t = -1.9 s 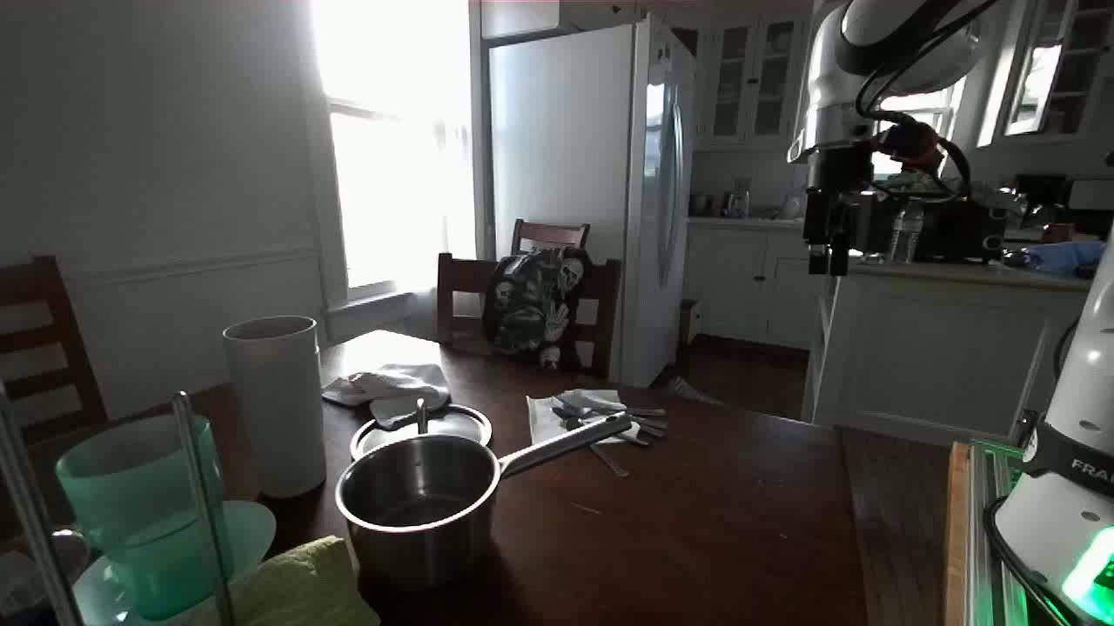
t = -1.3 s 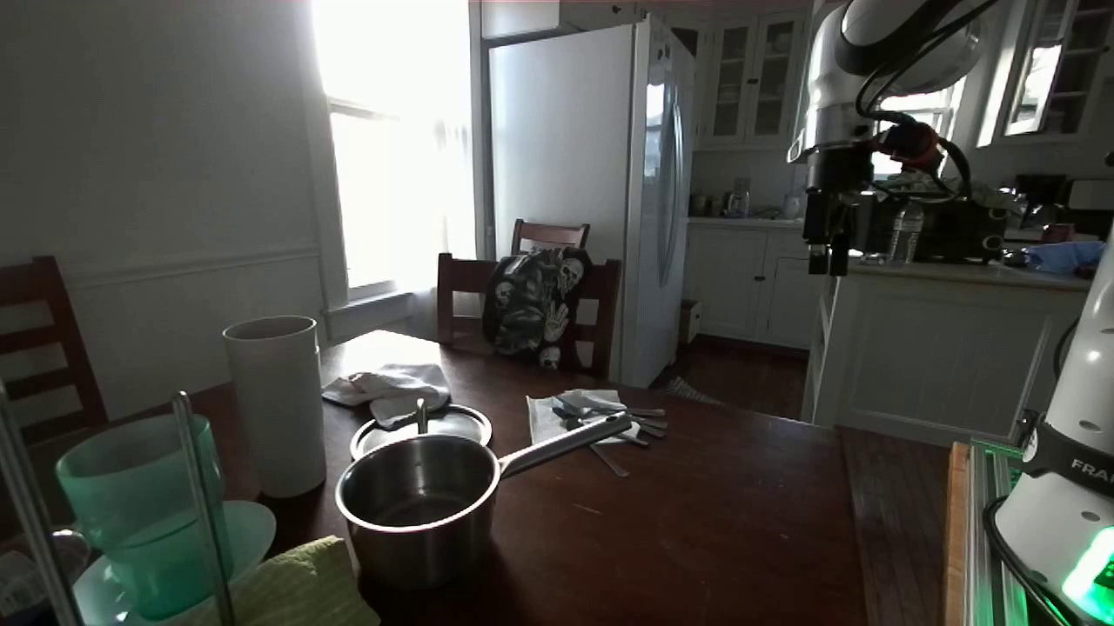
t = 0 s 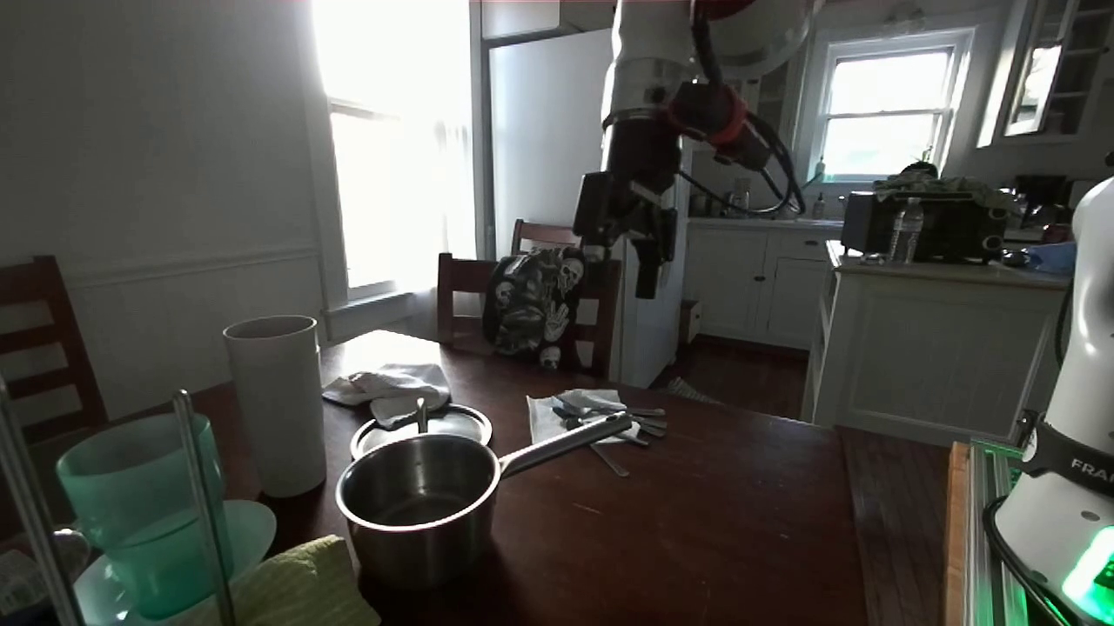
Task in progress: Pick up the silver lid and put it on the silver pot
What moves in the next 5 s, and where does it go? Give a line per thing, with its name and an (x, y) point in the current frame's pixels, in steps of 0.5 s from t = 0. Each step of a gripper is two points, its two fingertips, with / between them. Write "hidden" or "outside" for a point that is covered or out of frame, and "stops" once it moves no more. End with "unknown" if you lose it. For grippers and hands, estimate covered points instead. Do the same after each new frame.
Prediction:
silver pot lid: (421, 435) (421, 435) (421, 435) (421, 435) (421, 435) (421, 435) (421, 435) (423, 432) (430, 425) (452, 395) (463, 372)
gripper: (645, 298)/(600, 290) (586, 322)/(528, 329) (549, 337)/(490, 346) (548, 340)/(488, 349) (508, 375)/(443, 385) (477, 386)/(414, 396) (457, 399)/(396, 407) (438, 410)/(407, 414) (434, 404)/(425, 405) (454, 369)/(444, 371) (469, 343)/(460, 345)

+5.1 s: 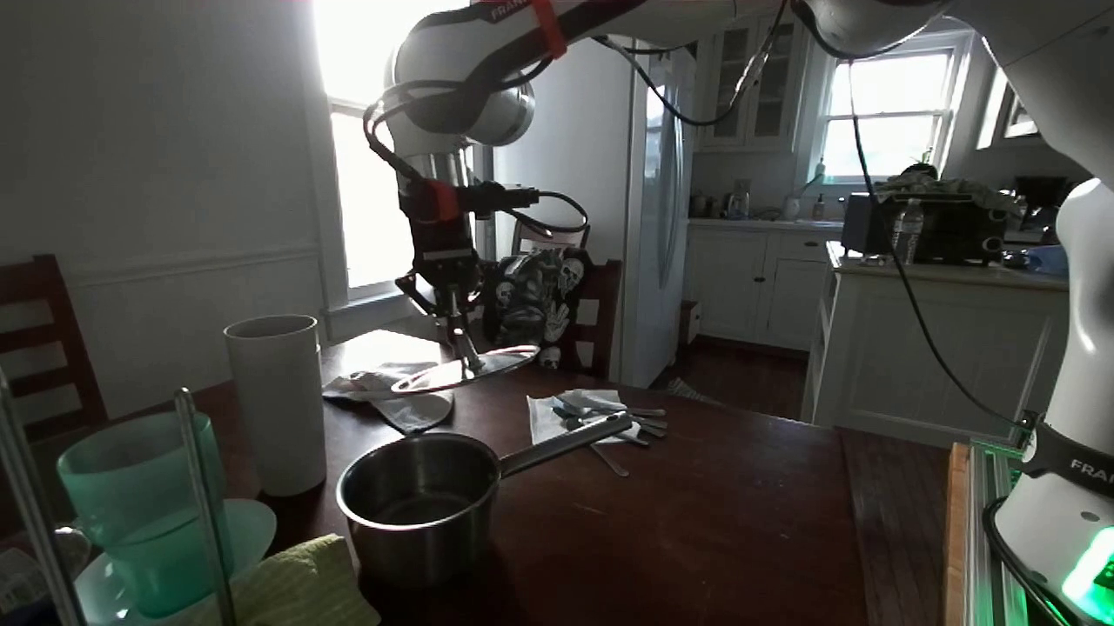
silver pot lid: (465, 369) (430, 386) (423, 402) (429, 422) (439, 441) (434, 467) (426, 468) (411, 466) (413, 471) stops
gripper: (467, 342)/(457, 344) (432, 355)/(420, 357) (422, 361)/(409, 363) (440, 388)/(428, 392) (444, 400)/(432, 404) (441, 423)/(428, 428) (430, 421)/(417, 427) (416, 422)/(403, 427) (418, 426)/(405, 431) stops

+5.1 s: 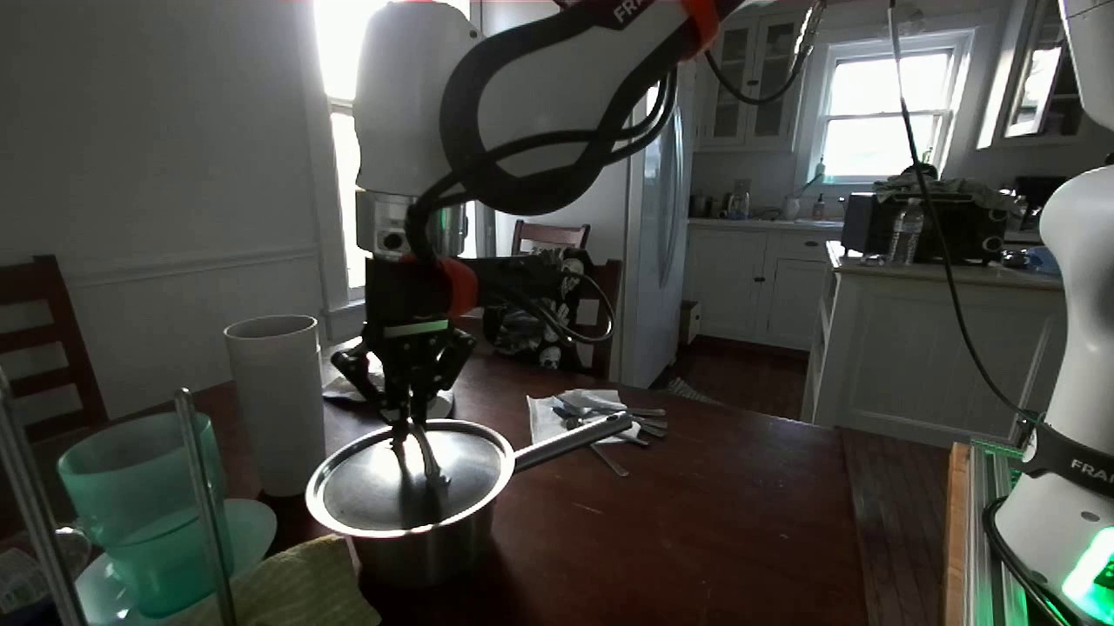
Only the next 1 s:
gripper: (416, 432)/(404, 436) (432, 424)/(387, 439) (437, 369)/(359, 396)

